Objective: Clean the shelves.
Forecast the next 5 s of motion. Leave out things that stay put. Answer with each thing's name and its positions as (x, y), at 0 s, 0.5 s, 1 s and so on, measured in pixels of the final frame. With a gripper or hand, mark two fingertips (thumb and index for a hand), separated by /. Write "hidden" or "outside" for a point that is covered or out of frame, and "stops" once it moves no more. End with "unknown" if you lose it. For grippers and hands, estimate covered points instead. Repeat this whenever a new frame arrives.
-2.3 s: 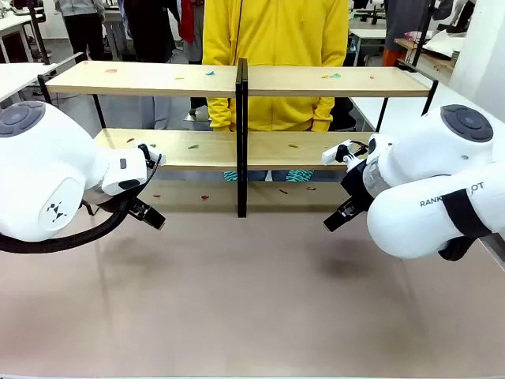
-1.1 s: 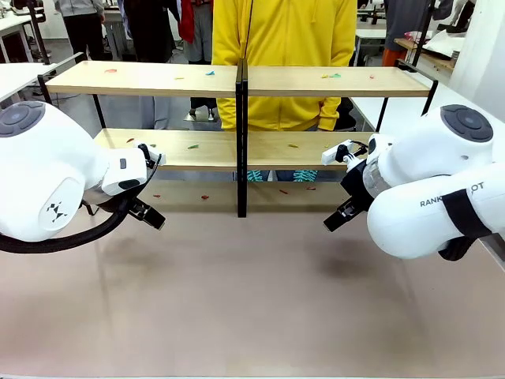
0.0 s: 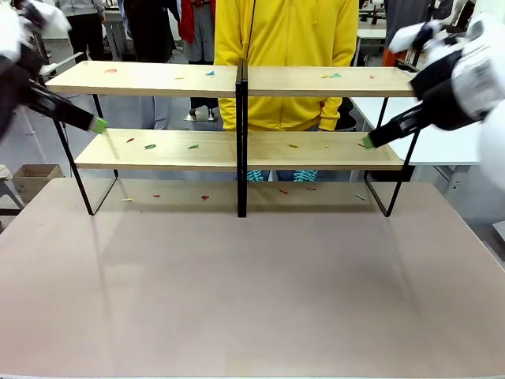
turquoise microfiber duster: (304, 167) (304, 167) (304, 167) (288, 161) (264, 32) (309, 2) (311, 2) (323, 4) (335, 17) (331, 29) (329, 29)
turquoise microfiber duster: (252, 170) (251, 170) (249, 170) (246, 170) (244, 170) stops
hand on the right: outside outside outside (309, 138)/(309, 149) (298, 47)/(293, 60) (317, 0)/(320, 3) (310, 1)/(310, 8) (308, 8)/(304, 18) (308, 19)/(303, 30) (304, 25)/(300, 36) (302, 24)/(298, 35)
robot's left gripper: (100, 128)/(66, 110) (55, 113)/(16, 108) (46, 57)/outside (61, 64)/(14, 65) (78, 71)/(28, 64) (111, 74)/(54, 65) (122, 81)/(66, 75) (122, 83)/(67, 76) (124, 86)/(69, 80) stops
robot's right gripper: (405, 124)/(367, 139) (434, 128)/(387, 141) (434, 128)/(387, 141) (429, 130)/(383, 141) (426, 131)/(380, 142) (425, 133)/(380, 142) (421, 127)/(375, 136) (403, 121)/(352, 129) (408, 86)/(353, 93) (406, 85)/(352, 92) (404, 90)/(351, 97)

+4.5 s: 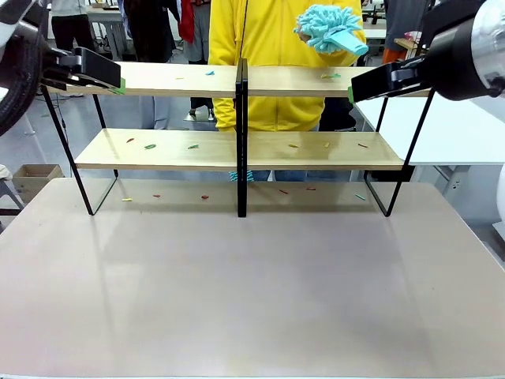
turquoise microfiber duster: (241, 170) (241, 170) (241, 170) (241, 170) (241, 170) (241, 170) (241, 170) (242, 170) (244, 170) (248, 170) (252, 170)
hand on the right: (304, 25)/(300, 36) (302, 24)/(298, 35) (301, 23)/(298, 32) (300, 22)/(297, 30) (300, 20)/(297, 29) (302, 20)/(299, 29) (304, 20)/(301, 28) (305, 20)/(301, 28) (308, 21)/(305, 29) (310, 21)/(307, 29) (316, 29)/(304, 35)
robot's right gripper: (406, 85)/(352, 92) (404, 90)/(351, 97) (403, 92)/(350, 99) (403, 92)/(350, 99) (413, 99)/(364, 96) (453, 80)/(425, 52) (393, 68)/(378, 23) (347, 54)/(333, 13) (340, 43)/(333, 21) (342, 40)/(337, 22) (344, 33)/(343, 28)

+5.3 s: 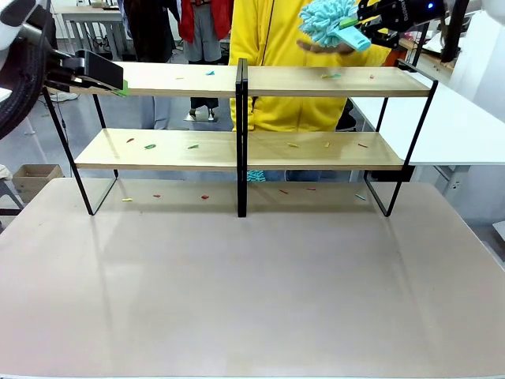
turquoise microfiber duster: (333, 22) (343, 15) (449, 8) hidden hidden hidden hidden (475, 11) (483, 7) (429, 26) (377, 55)
turquoise microfiber duster: (254, 170) (246, 173) hidden (275, 175) (283, 163) (284, 141) (270, 106) (264, 85) (257, 111) (295, 113) (330, 116)
hand on the left: outside (239, 172)/(234, 178) (235, 176)/(230, 182) (235, 172)/(230, 177) (251, 147)/(246, 153) (264, 117)/(261, 124) (256, 83)/(252, 90) (249, 51)/(243, 59) outside outside outside
hand on the right: (322, 41)/(297, 43) outside (324, 174)/(327, 181) (321, 169)/(323, 177) (309, 152)/(310, 161) (299, 137)/(300, 148) (313, 140)/(314, 152) (332, 146)/(335, 156) outside outside outside
robot's right gripper: (341, 34)/(340, 29) (369, 16)/(368, 9) outside outside outside outside outside outside outside (492, 31)/(491, 25) (394, 70)/(391, 67)

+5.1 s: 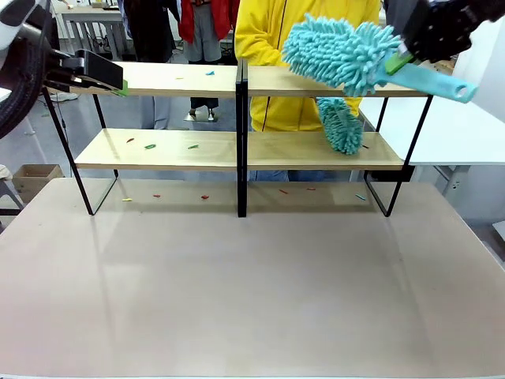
turquoise microfiber duster: (367, 62) (353, 69) (384, 63) (416, 57) (416, 54) (400, 53) (411, 54) (414, 46) (426, 23) hidden hidden
turquoise microfiber duster: (336, 117) (355, 125) (362, 124) (369, 124) (310, 146) hidden hidden hidden (240, 175) (249, 130) (240, 45)
red paper scrap: (365, 146) (386, 153) (398, 176) (410, 198) stops
hand on the left: outside (336, 99)/(333, 106) (340, 100)/(336, 106) (343, 100)/(339, 107) (277, 125)/(272, 132) (240, 161)/(235, 167) (237, 174)/(232, 180) (235, 175)/(230, 181) (234, 162)/(229, 169) (229, 100)/(222, 108) (214, 31)/(213, 42)
hand on the right: outside outside outside outside (331, 166)/(335, 172) (325, 170)/(327, 177) (324, 173)/(327, 181) (327, 174)/(330, 181) (320, 171)/(323, 178) outside outside
robot's right gripper: (388, 75)/(384, 73) (377, 80)/(372, 78) (416, 63)/(410, 62) (437, 64)/(431, 63) (435, 61)/(430, 60) (415, 55)/(409, 54) (426, 70)/(421, 69) (453, 52)/(447, 53) (424, 49)/(420, 47) outside outside

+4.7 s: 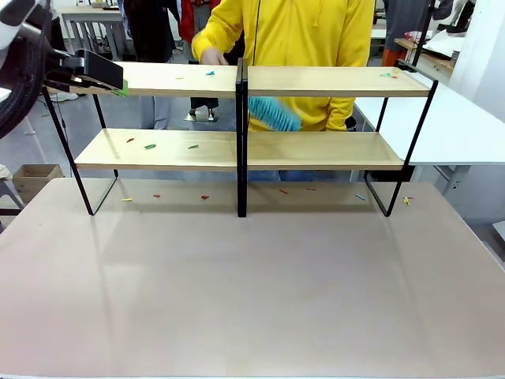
turquoise microfiber duster: hidden hidden (483, 5) (428, 47) (417, 57) (420, 67) (452, 56) (445, 54) (474, 19) (488, 6) (487, 7)
turquoise microfiber duster: (256, 99) (229, 9) (211, 38) (177, 43) (138, 37) (101, 34) (73, 37) (63, 55) (108, 17) (196, 31) (251, 119)
yellow paper scrap: (179, 78) (179, 78) (179, 78) (160, 79) hidden hidden hidden hidden (92, 240) stops
blue paper scrap: (210, 73) (210, 73) (210, 73) hidden hidden hidden hidden (87, 257) (87, 265) stops
small red paper scrap: (395, 77) (395, 77) (395, 77) (395, 77) hidden hidden hidden (376, 191) stops
hand on the left: (226, 65)/(218, 73) (207, 8)/(209, 22) (199, 8)/(193, 27) (181, 14)/(171, 21) (132, 7)/(124, 13) (78, 2)/(73, 8) outside outside (103, 1)/(94, 4) (165, 30)/(157, 36) (226, 96)/(219, 104)
robot's right gripper: outside outside outside (463, 57)/(461, 56) (439, 59)/(435, 57) (450, 77)/(445, 76) (477, 64)/(472, 64) (466, 64)/(461, 62) outside outside outside

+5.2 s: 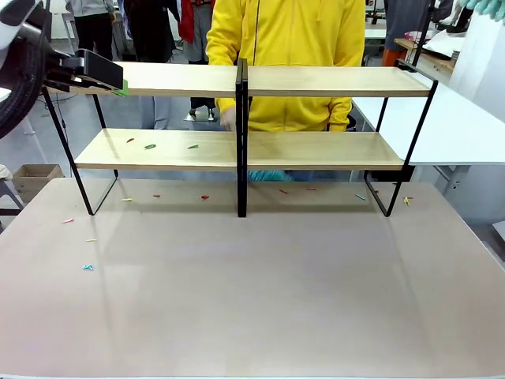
turquoise microfiber duster: (486, 7) (486, 7) (442, 188) (381, 216) (314, 239) (239, 238) (236, 237) (206, 272) (182, 300) (189, 279) (195, 244)
turquoise microfiber duster: (256, 164) (235, 177) hidden hidden (232, 157) (246, 124) (260, 162) hidden hidden (336, 179) (349, 178)
hand on the left: (238, 126)/(233, 136) (230, 156)/(226, 163) (224, 174)/(219, 180) (224, 154)/(219, 162) (226, 129)/(221, 139) (239, 102)/(236, 110) (260, 117)/(257, 125) (277, 117)/(273, 127) (290, 117)/(286, 128) outside outside
robot's right gripper: outside outside outside (476, 252)/(477, 255) (326, 231)/(324, 234) (272, 242)/(269, 244) (262, 232)/(258, 233) (240, 262)/(236, 264) (240, 305)/(238, 309) (243, 292)/(240, 295) (230, 230)/(226, 232)

